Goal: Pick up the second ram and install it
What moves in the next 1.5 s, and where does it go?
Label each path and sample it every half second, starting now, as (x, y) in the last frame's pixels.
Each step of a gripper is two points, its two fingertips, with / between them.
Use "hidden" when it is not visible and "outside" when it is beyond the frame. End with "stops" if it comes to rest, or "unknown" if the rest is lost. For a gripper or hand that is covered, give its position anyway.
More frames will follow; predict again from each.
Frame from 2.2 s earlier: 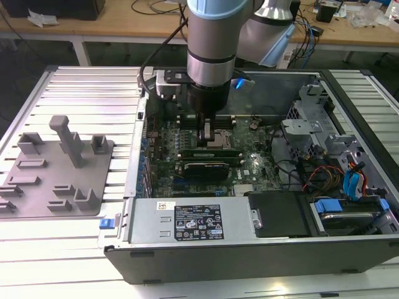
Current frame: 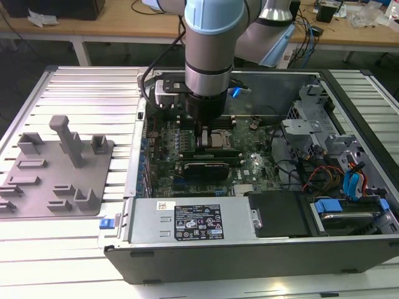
gripper: (198, 156)/(198, 156) (199, 155)/(199, 155) (200, 145)/(200, 145) (207, 145)/(207, 145)

